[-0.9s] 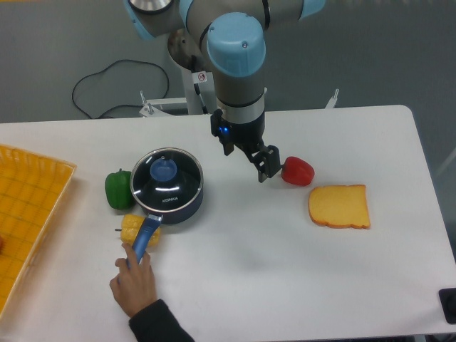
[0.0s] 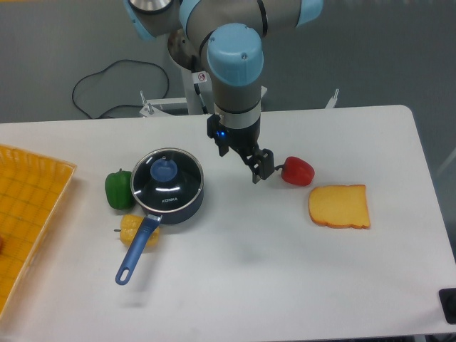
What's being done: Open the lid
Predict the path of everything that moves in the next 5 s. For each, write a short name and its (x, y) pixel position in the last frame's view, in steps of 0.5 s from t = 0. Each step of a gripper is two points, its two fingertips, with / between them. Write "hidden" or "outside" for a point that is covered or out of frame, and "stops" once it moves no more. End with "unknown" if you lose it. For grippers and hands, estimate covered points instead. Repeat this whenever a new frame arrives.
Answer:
gripper: (257, 180)/(226, 155) (247, 183)/(217, 158) (222, 187)/(184, 173) (201, 167)/(161, 158) (186, 169)/(150, 159) (185, 174)/(149, 165) (185, 176)/(149, 167) (183, 177)/(148, 168) (185, 177)/(150, 168) (184, 178)/(153, 170) (181, 180)/(156, 174)

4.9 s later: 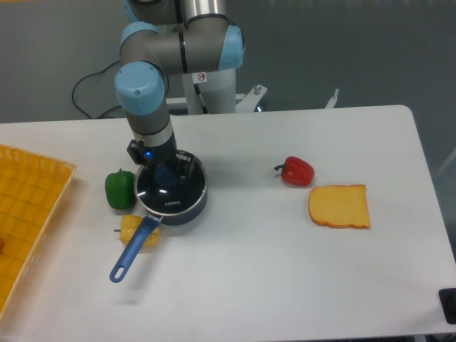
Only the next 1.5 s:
gripper: (181, 180)/(156, 174) (180, 182)/(156, 176) (180, 180)/(156, 172) (182, 194)/(161, 183)

